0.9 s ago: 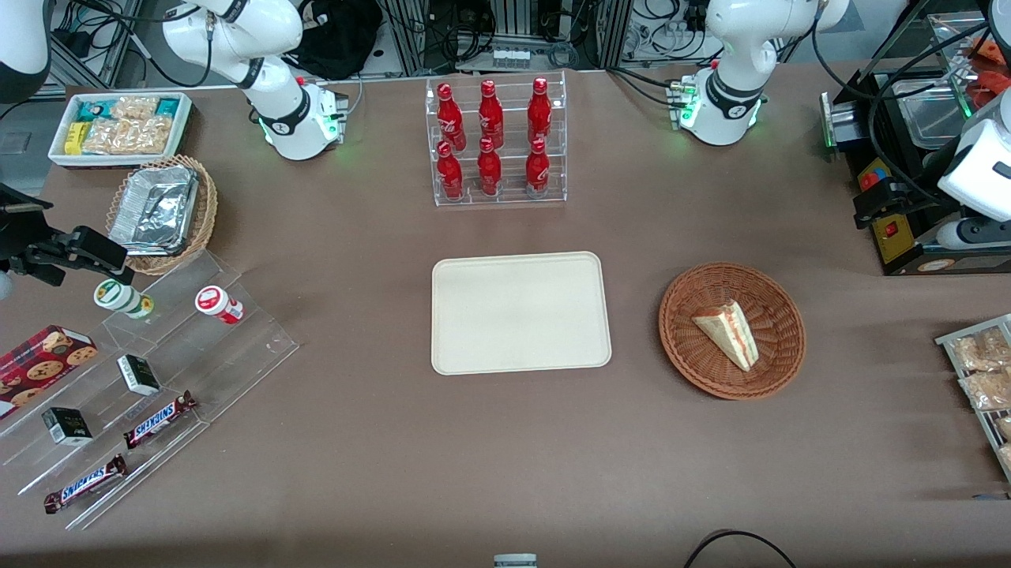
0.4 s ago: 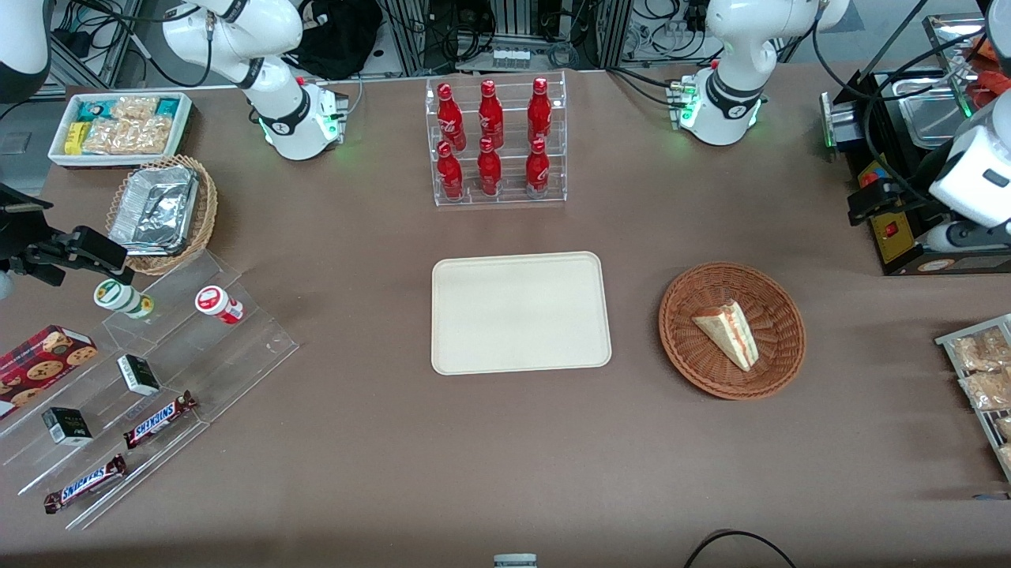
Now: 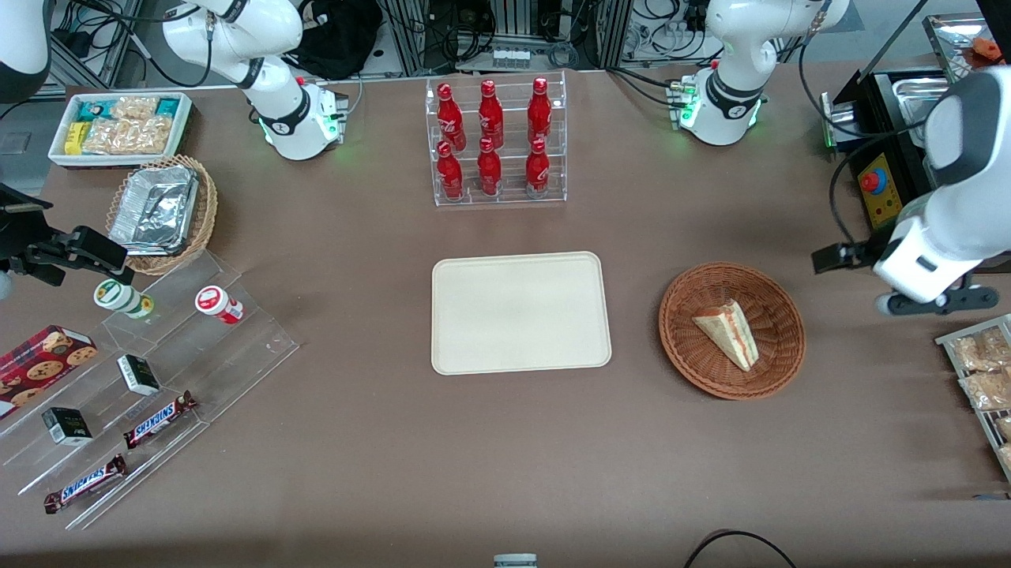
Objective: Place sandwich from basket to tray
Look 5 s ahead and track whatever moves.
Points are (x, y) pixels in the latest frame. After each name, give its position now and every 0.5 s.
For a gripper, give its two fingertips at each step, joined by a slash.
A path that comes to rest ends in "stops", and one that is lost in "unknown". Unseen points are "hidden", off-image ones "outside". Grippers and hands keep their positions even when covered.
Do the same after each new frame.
triangular sandwich: (728, 334) (728, 334) (728, 334) (728, 334) (728, 334) (729, 335) (734, 332) (672, 320) (595, 310) (555, 304) (526, 299)
gripper: (819, 266)/(877, 261) (779, 298)/(825, 285) (750, 312)/(786, 287) (725, 321)/(759, 296) (715, 323)/(748, 299) (713, 326)/(735, 309) (731, 317)/(739, 311) (665, 299)/(672, 296) (575, 288)/(582, 287) (535, 283)/(542, 283) (525, 280)/(533, 280)

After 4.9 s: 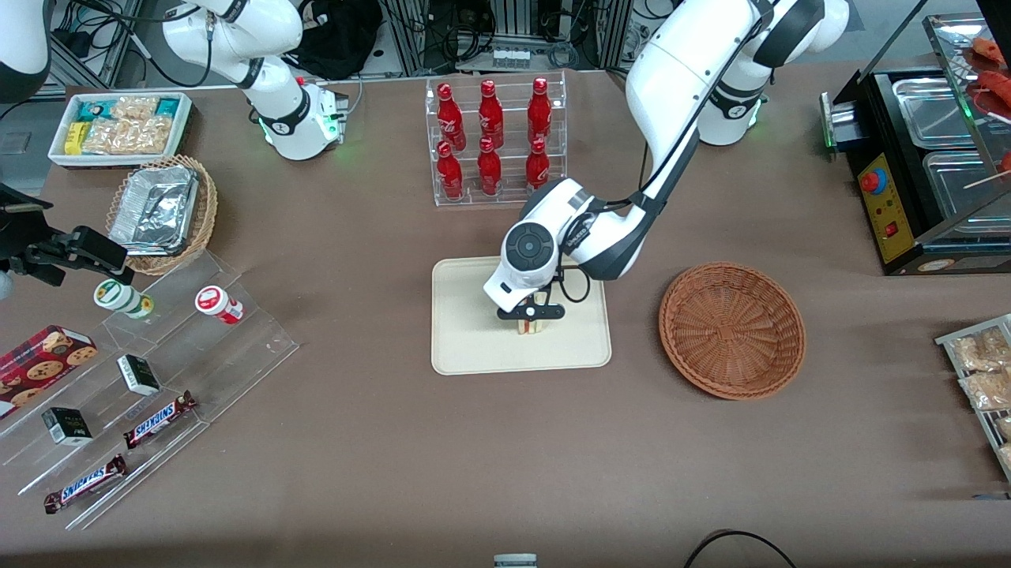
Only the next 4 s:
gripper: (527, 281)/(534, 281) (516, 280)/(537, 280) (524, 281)/(570, 278) (632, 268)/(686, 256) (757, 234)/(817, 227) (803, 230)/(863, 225) (821, 231)/(880, 225) (849, 215)/(910, 211) (857, 202)/(922, 197)

